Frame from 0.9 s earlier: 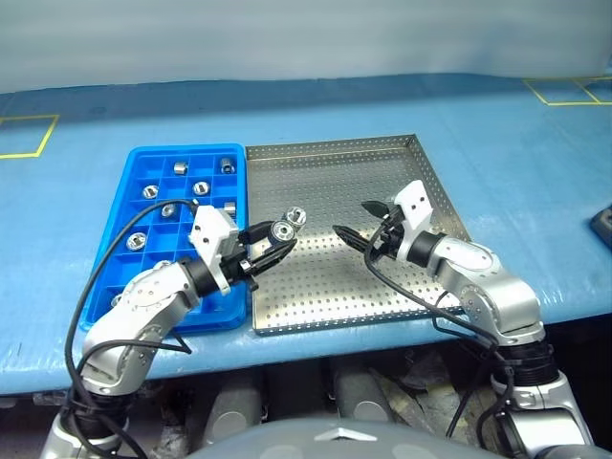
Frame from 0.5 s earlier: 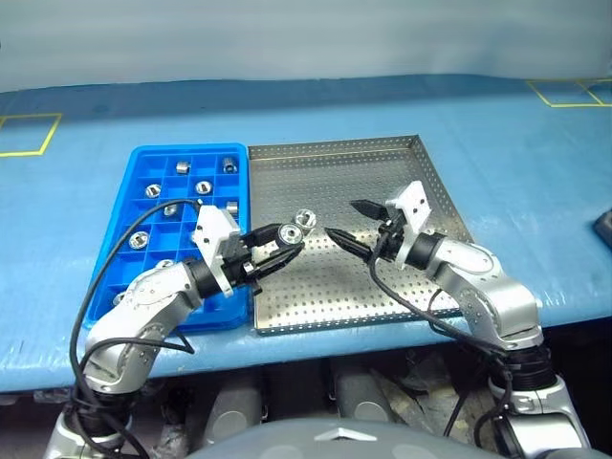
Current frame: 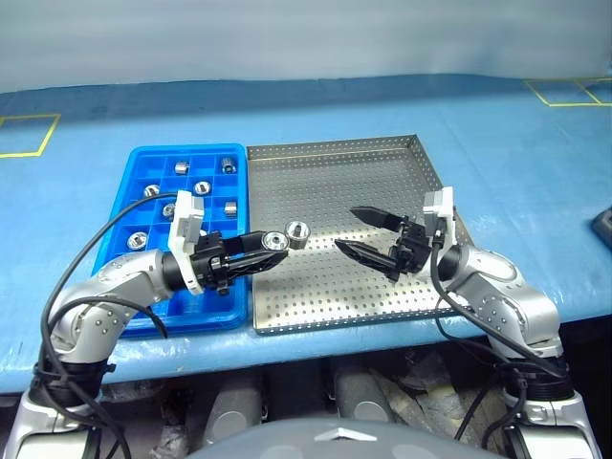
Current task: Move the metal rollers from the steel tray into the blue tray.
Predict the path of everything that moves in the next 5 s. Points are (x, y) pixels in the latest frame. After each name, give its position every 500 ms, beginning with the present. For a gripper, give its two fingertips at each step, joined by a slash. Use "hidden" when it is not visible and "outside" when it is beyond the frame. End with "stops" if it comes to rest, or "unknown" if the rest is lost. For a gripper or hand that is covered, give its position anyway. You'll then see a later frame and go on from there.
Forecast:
metal roller: (274, 243) (287, 246) (293, 246) (296, 247) (293, 262) (279, 220) (251, 231) (217, 257) (205, 278) (196, 298) (198, 298)
metal roller: (297, 234) (311, 238) (317, 238) (321, 238) (328, 211) (343, 208) (347, 232) (332, 232) (328, 229) (310, 224) (246, 250)
left gripper: (274, 233)/(289, 252) (285, 235)/(300, 256) (290, 236)/(306, 257) (294, 236)/(310, 258) (295, 250)/(305, 275) (276, 211)/(293, 228) (243, 223)/(265, 235) (209, 249)/(233, 261) (195, 272)/(225, 277) (205, 246)/(245, 263) (220, 271)/(257, 304)
right gripper: (349, 209)/(335, 241) (329, 216)/(322, 248) (326, 224)/(316, 249) (324, 229)/(311, 251) (332, 204)/(321, 218) (348, 203)/(333, 216) (354, 224)/(341, 242) (337, 222)/(325, 242) (334, 219)/(322, 239) (315, 214)/(303, 235) (250, 238)/(241, 263)

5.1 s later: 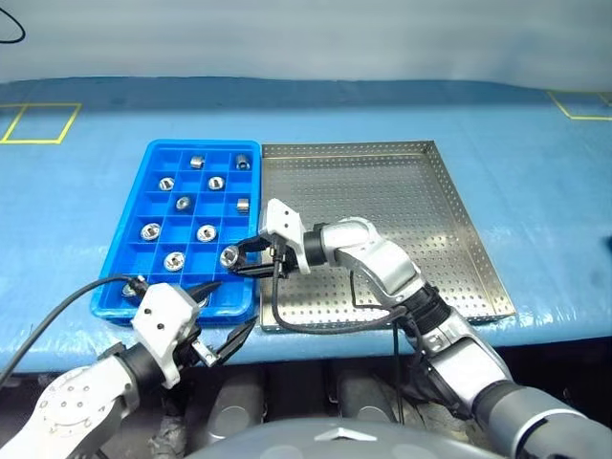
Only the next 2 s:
metal roller: (231, 257) (228, 249) (242, 255) (244, 255) hidden
left gripper: (222, 282)/(257, 317) (192, 288)/(235, 317) (200, 264)/(243, 294) (231, 220)/(270, 248) (252, 200)/(289, 224)
right gripper: (235, 245)/(228, 271) (230, 238)/(226, 259) (261, 210)/(252, 240) (333, 190)/(312, 217) (386, 200)/(355, 225)

